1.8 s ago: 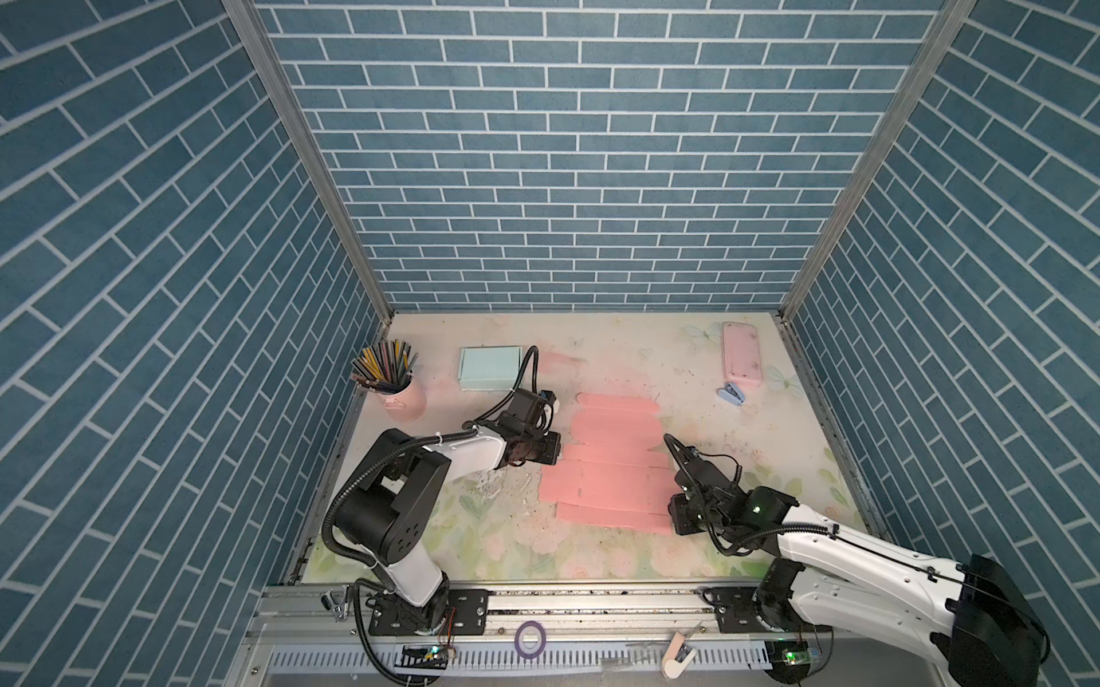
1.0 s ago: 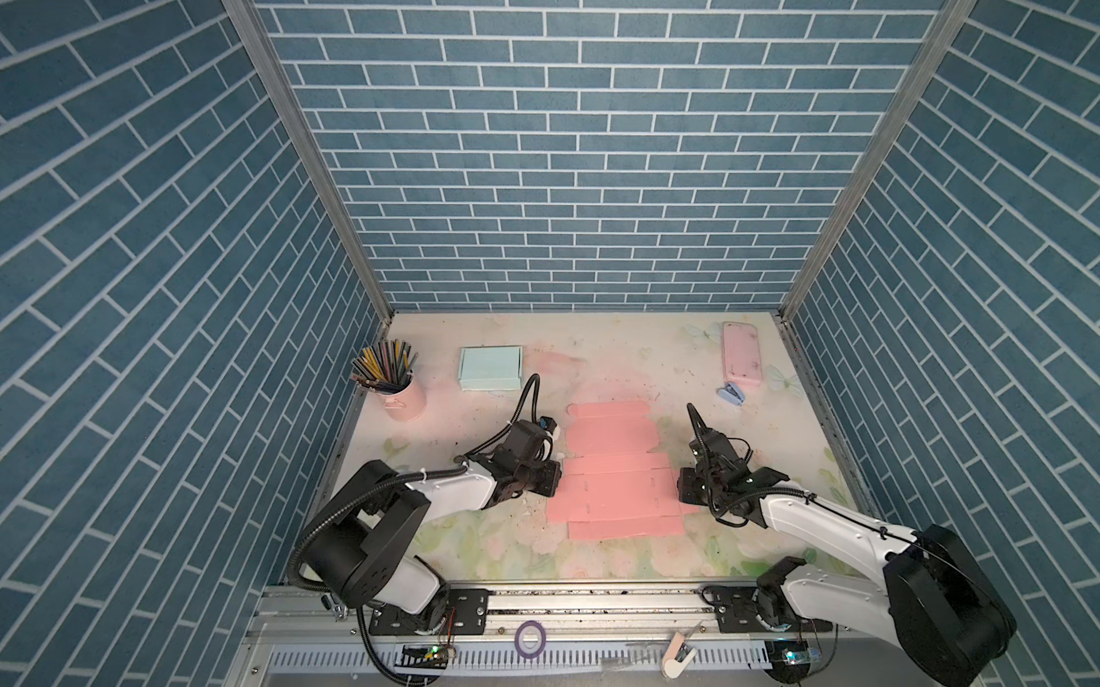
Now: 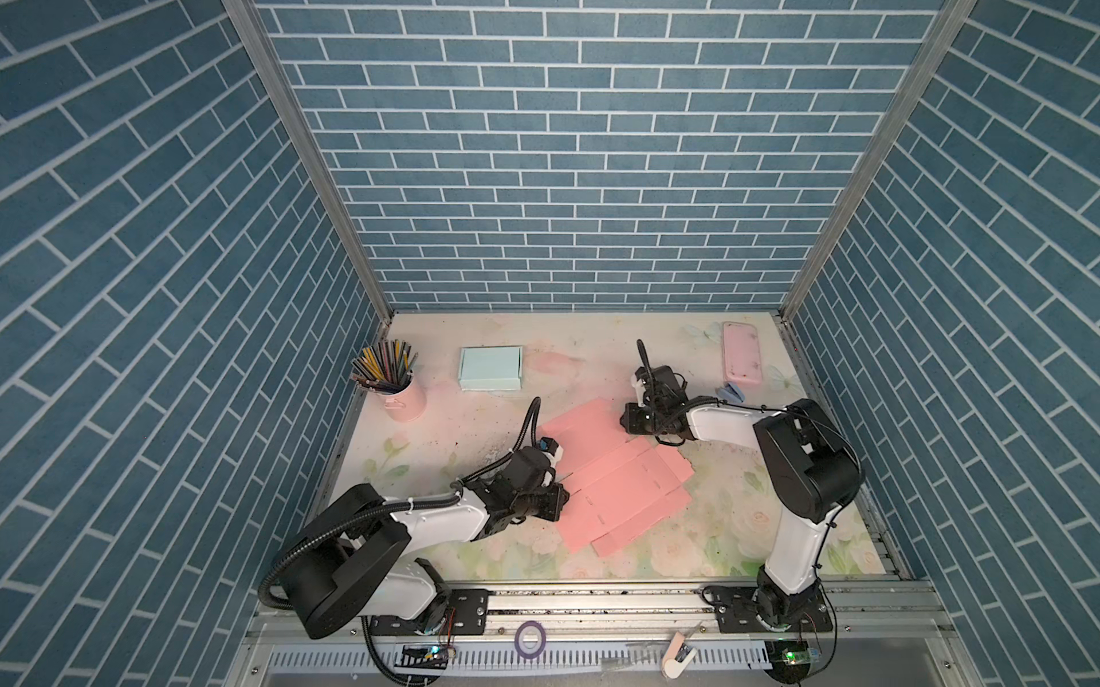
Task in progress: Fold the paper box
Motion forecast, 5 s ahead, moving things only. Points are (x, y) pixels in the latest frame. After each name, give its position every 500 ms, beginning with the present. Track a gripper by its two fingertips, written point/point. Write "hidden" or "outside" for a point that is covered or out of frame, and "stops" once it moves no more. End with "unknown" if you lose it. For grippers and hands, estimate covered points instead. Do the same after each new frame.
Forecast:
robot's left gripper: (563, 497)/(568, 499) (564, 501)/(573, 503) (551, 467)/(571, 472) (540, 420)/(566, 425) (534, 447)/(559, 452) (540, 465)/(564, 471) (545, 485)/(570, 492) (551, 448)/(576, 455) (544, 455)/(568, 463) (552, 465)/(576, 473) (553, 468)/(577, 475)
robot's right gripper: (620, 422)/(627, 422) (599, 409)/(607, 408) (633, 423)/(650, 421) (645, 491)/(667, 491) (645, 494)/(665, 498) (656, 487)/(674, 493) (652, 490)/(670, 496) (656, 477)/(673, 484) (656, 469)/(670, 477) (655, 465)/(665, 471) (666, 462)/(672, 466)

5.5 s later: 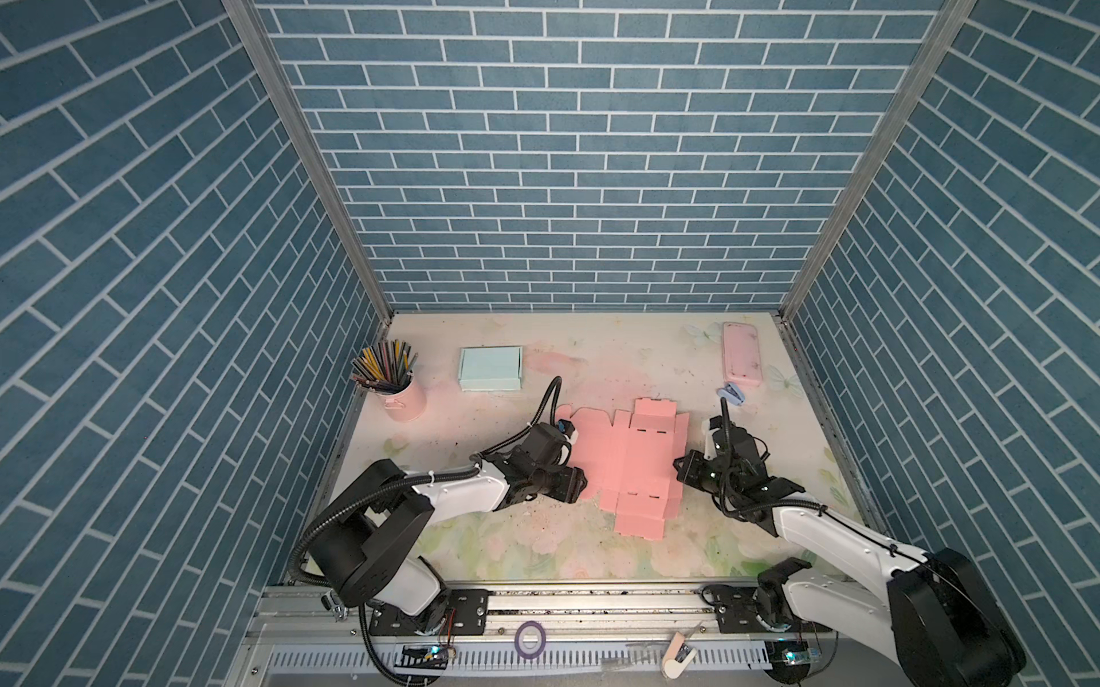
pink paper box: (631, 464) (632, 467) (619, 474) (605, 480) stops
robot's left gripper: (562, 476)/(586, 485) (565, 468)/(585, 477) (550, 462)/(556, 463) (562, 419)/(563, 419) (588, 396)/(588, 396) (592, 428)/(592, 428) (581, 433)/(581, 433) (534, 457)/(535, 457) (556, 448)/(556, 448) (571, 459)/(571, 459) (577, 459)/(577, 459)
robot's right gripper: (674, 463)/(675, 463) (679, 439)/(680, 439) (646, 435)/(647, 434) (636, 433)/(636, 432) (632, 434)/(633, 433) (628, 435)/(629, 434) (625, 439)/(625, 438) stops

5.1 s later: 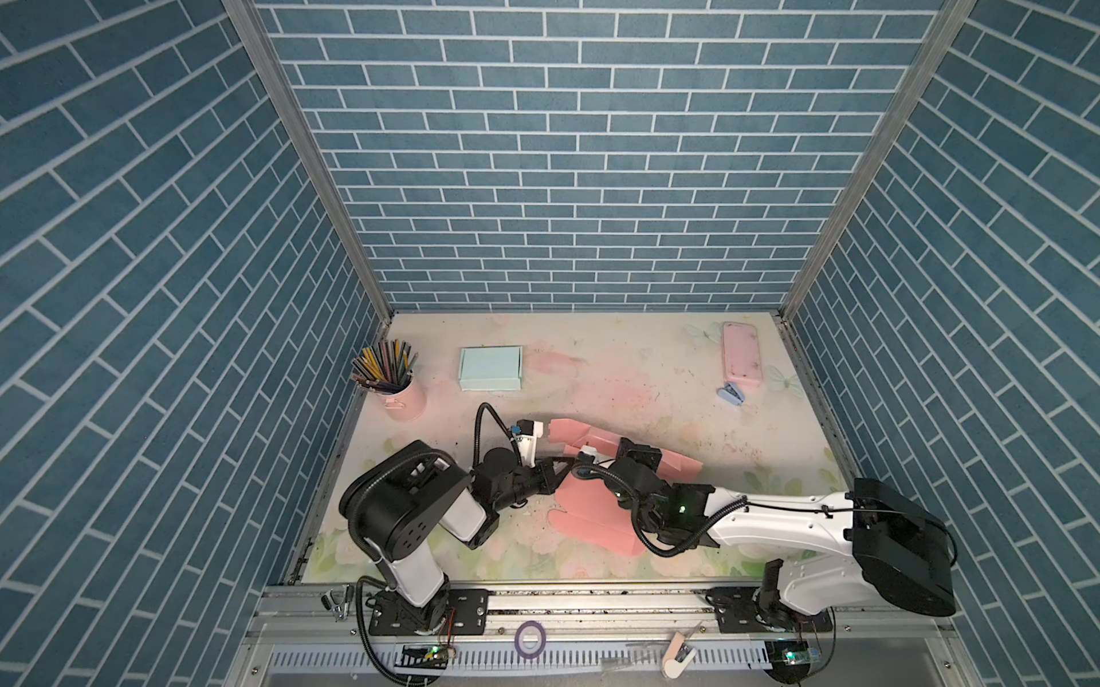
robot's left gripper: (574, 461)/(574, 461) (534, 406)/(537, 407) (533, 418)/(534, 418) (543, 405)/(544, 405) (549, 432)/(550, 432) (545, 433)/(546, 433) (549, 426)/(550, 426) (556, 440)/(556, 440) (554, 462)/(556, 462) (550, 469)/(559, 472) (552, 459)/(563, 465)
robot's right gripper: (623, 441)/(623, 440) (614, 443)/(614, 443) (603, 445)/(603, 444) (601, 443)/(601, 442) (601, 442)/(601, 442) (599, 442)/(599, 441) (594, 441)/(594, 441) stops

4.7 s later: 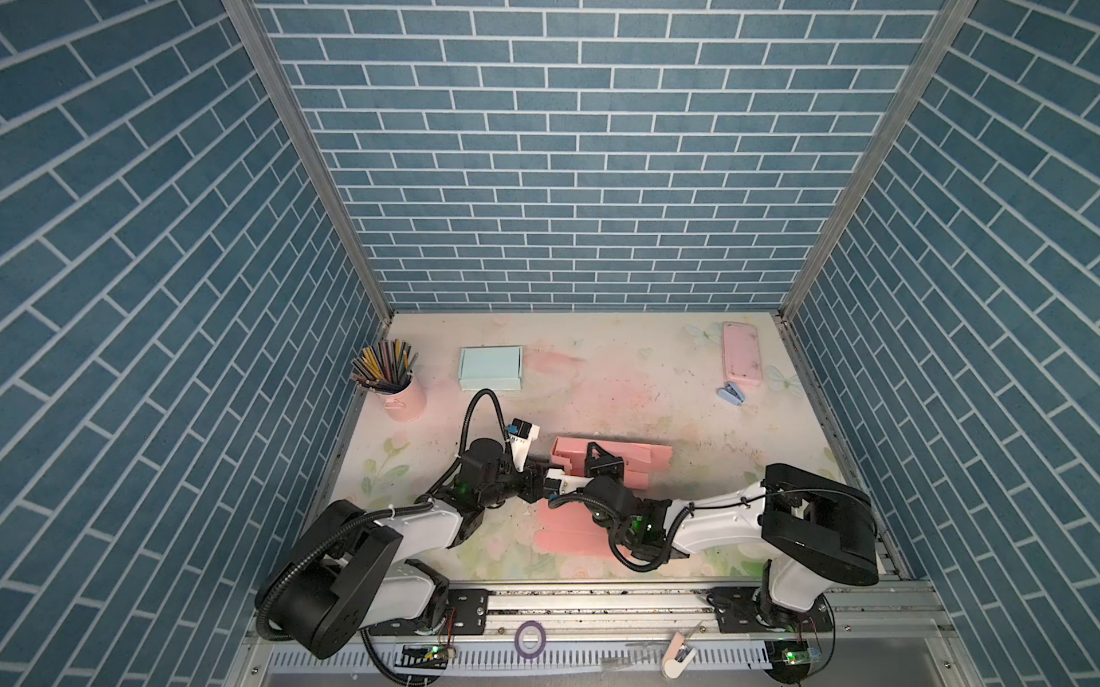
robot's left gripper: (549, 463)/(563, 470) (557, 459)/(565, 464) (557, 459)/(561, 462) (552, 449)/(555, 451) (558, 451)/(561, 454) (564, 449)/(568, 453) (568, 449)/(572, 453) (569, 448)/(574, 451) (568, 448)/(571, 450) (568, 452)/(569, 453) (562, 460)/(570, 465)
robot's right gripper: (591, 446)/(591, 445) (591, 449)/(591, 448) (588, 464)/(589, 455) (593, 451)/(617, 420) (578, 432)/(594, 420) (567, 441)/(577, 436) stops

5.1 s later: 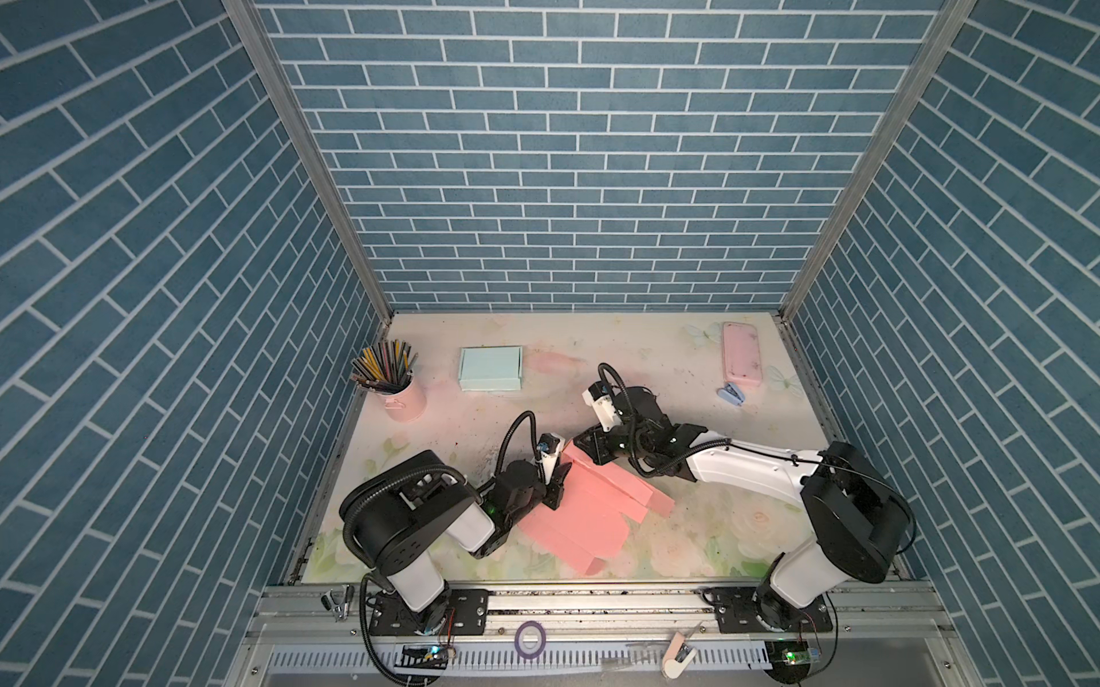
pink paper box: (584, 505) (586, 505) (584, 507) (584, 509) (584, 511) (585, 502) (581, 483) (579, 474) stops
robot's left gripper: (562, 460)/(570, 466) (571, 459)/(572, 460) (568, 457)/(573, 460) (563, 463)/(570, 467) (569, 457)/(576, 461) (565, 451)/(567, 452) (545, 422)/(547, 423) (544, 433)/(546, 433) (546, 430)/(548, 431) (532, 421)/(534, 422) (535, 414)/(537, 414)
robot's right gripper: (574, 442)/(579, 440) (574, 443)/(579, 441) (575, 445)/(579, 443) (577, 447)/(581, 446) (584, 445)/(589, 443) (616, 443)/(623, 438) (636, 433)/(636, 433) (626, 431)/(627, 430) (607, 434)/(608, 434) (665, 456)/(680, 435) (626, 462)/(640, 433)

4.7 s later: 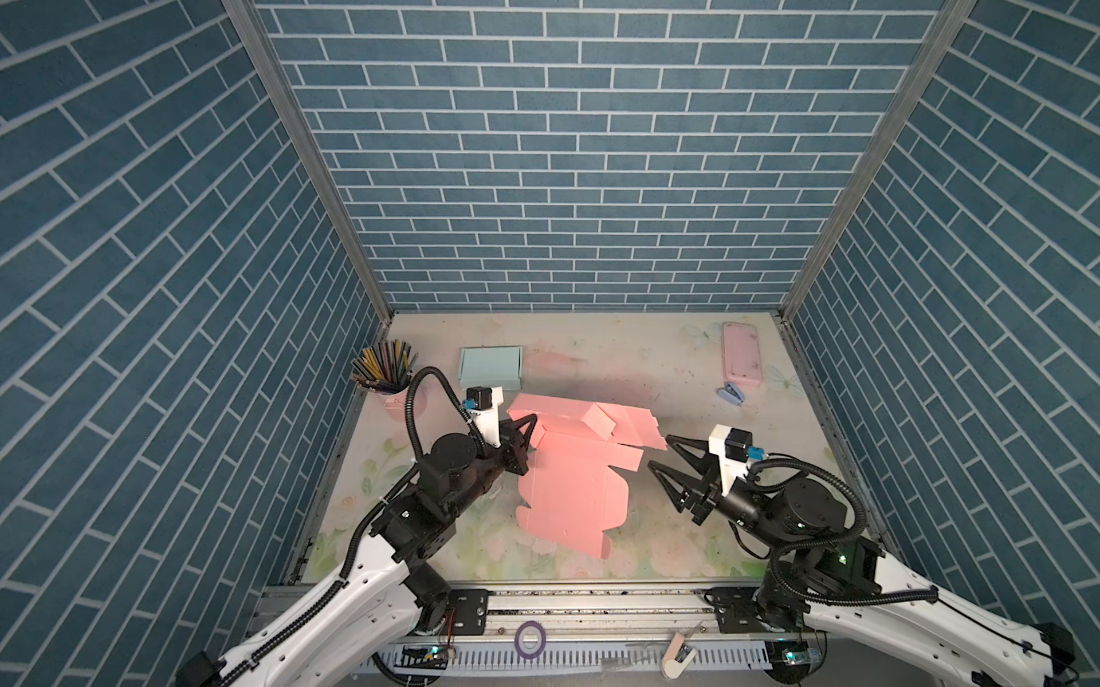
pink paper box: (579, 467) (580, 467) (578, 471) (579, 472) (579, 472) (578, 472) (571, 471) (568, 477) stops
robot's right gripper: (648, 462)/(664, 439) (628, 465)/(642, 436) (631, 468)/(645, 439) (613, 465)/(622, 439) (622, 458)/(629, 433) (616, 452)/(625, 432) (685, 449)/(697, 429) (637, 436)/(648, 422) (616, 459)/(623, 440) (604, 471)/(611, 448) (590, 456)/(601, 434)

